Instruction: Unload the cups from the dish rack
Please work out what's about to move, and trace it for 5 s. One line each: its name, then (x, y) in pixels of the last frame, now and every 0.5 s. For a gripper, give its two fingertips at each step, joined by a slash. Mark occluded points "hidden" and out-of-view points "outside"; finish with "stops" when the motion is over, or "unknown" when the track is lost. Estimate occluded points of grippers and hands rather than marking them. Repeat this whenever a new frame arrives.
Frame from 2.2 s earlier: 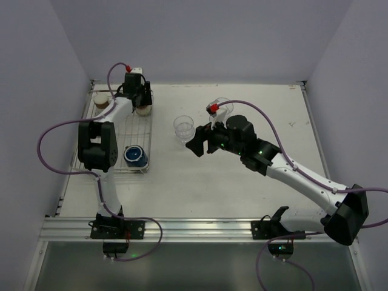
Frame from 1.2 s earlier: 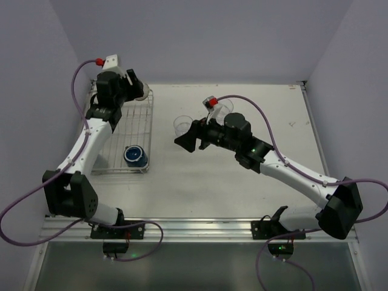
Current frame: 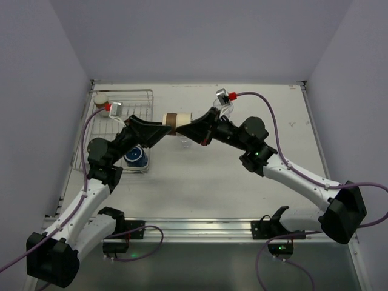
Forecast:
cream cup with brown band: (177, 124) (203, 139) (214, 155) stops
cream cup with brown patches: (104, 105) hidden (104, 105) (104, 105) hidden (104, 105) (104, 105) (104, 106) (105, 102) (118, 98) (152, 107)
robot's left gripper: (169, 124)/(171, 127) (145, 116)/(162, 119) (125, 131)/(147, 132) (122, 135)/(145, 135) (120, 124)/(143, 121) (97, 107)/(117, 98) (92, 106)/(109, 99) (95, 101)/(110, 95) (97, 100)/(110, 95) (99, 92)/(112, 85) (145, 103)/(152, 100)
robot's right gripper: (177, 128)/(177, 128) (200, 143)/(201, 142) (209, 158)/(210, 158) (207, 156)/(209, 155) (200, 148)/(214, 142) (203, 155)/(215, 148) (200, 155)/(211, 148) (198, 157)/(208, 150) (197, 155)/(208, 149) (189, 150)/(200, 144) (182, 141)/(190, 134)

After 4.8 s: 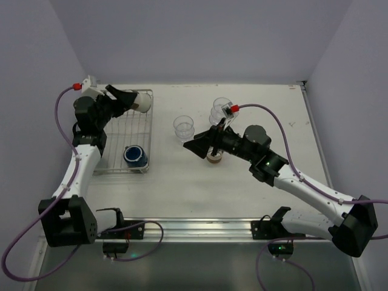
cream cup with brown patches: (138, 101) (169, 115) (183, 122) (202, 135) (215, 141) (216, 144) stops
dark blue mug: (136, 156) (136, 156) (136, 156) (136, 156) (136, 156) (136, 156) (136, 156) (136, 156) (136, 156) (135, 156) (137, 147)
robot's left gripper: (125, 99)/(135, 93) (160, 112)/(164, 112) (172, 120)/(174, 121) (149, 117)/(165, 122) (128, 138)/(150, 140) (126, 140)/(148, 141) (124, 144)/(146, 143) (123, 149)/(145, 148) (122, 156)/(144, 152) (123, 157)/(143, 153) (117, 138)/(137, 132)
robot's right gripper: (184, 144)/(194, 137) (178, 135)/(187, 129) (179, 128)/(179, 127) (196, 139)/(197, 139) (210, 146)/(211, 145) (209, 146)/(210, 146) (209, 149)/(210, 148) (201, 144)/(217, 138) (200, 151)/(217, 143) (194, 154)/(210, 145) (184, 150)/(198, 142)

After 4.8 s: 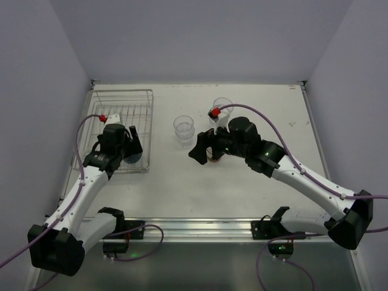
dark blue mug: (130, 151) (149, 139) (164, 133) (168, 136) (174, 136) (210, 135) (246, 133) (256, 130) stops
robot's left gripper: (118, 150)/(138, 144) (138, 126)/(154, 124) (159, 131)/(164, 133) (165, 133)/(166, 132) (168, 135)/(169, 133) (155, 127)/(167, 130) (140, 138)/(159, 140) (136, 142)/(156, 144) (133, 143)/(154, 144) (109, 141)/(132, 135) (79, 160)/(98, 146)
robot's right gripper: (189, 153)/(204, 144) (179, 148)/(188, 141) (176, 147)/(181, 140) (167, 146)/(168, 142) (168, 146)/(169, 146) (204, 142)/(205, 141) (244, 135)/(245, 135) (245, 127)/(247, 127) (241, 129)/(250, 129) (243, 119)/(257, 122) (232, 133)/(245, 135)

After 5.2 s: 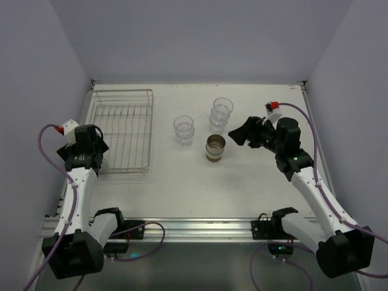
pale blue mug: (95, 160) (95, 160) (95, 160) (102, 145) (122, 126) (153, 126) (172, 124) (189, 126) (206, 133) (244, 140) (254, 146)
robot's left gripper: (77, 163)/(96, 148) (82, 161)/(100, 148) (85, 160)/(97, 150) (90, 144)/(103, 134) (108, 123)/(120, 115) (143, 116)/(152, 113) (160, 121)/(167, 120) (169, 123)/(174, 123) (165, 121)/(176, 125) (149, 133)/(167, 141) (145, 139)/(163, 147)
robot's right gripper: (230, 133)/(243, 133) (226, 134)/(239, 133) (226, 134)/(239, 133) (225, 134)/(238, 132) (203, 138)/(211, 133) (188, 135)/(194, 132) (167, 140)/(169, 136) (173, 133)/(173, 132) (195, 137)/(196, 137) (245, 133)/(248, 133) (246, 148)/(248, 148)

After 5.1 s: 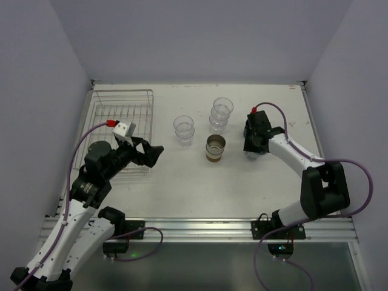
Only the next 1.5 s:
robot's left gripper: (144, 139)/(163, 147) (144, 139)/(162, 147) (142, 138)/(162, 145) (131, 121)/(152, 128)
robot's right gripper: (246, 149)/(249, 149) (241, 151)/(249, 151) (240, 127)/(260, 130) (279, 132)/(299, 128)

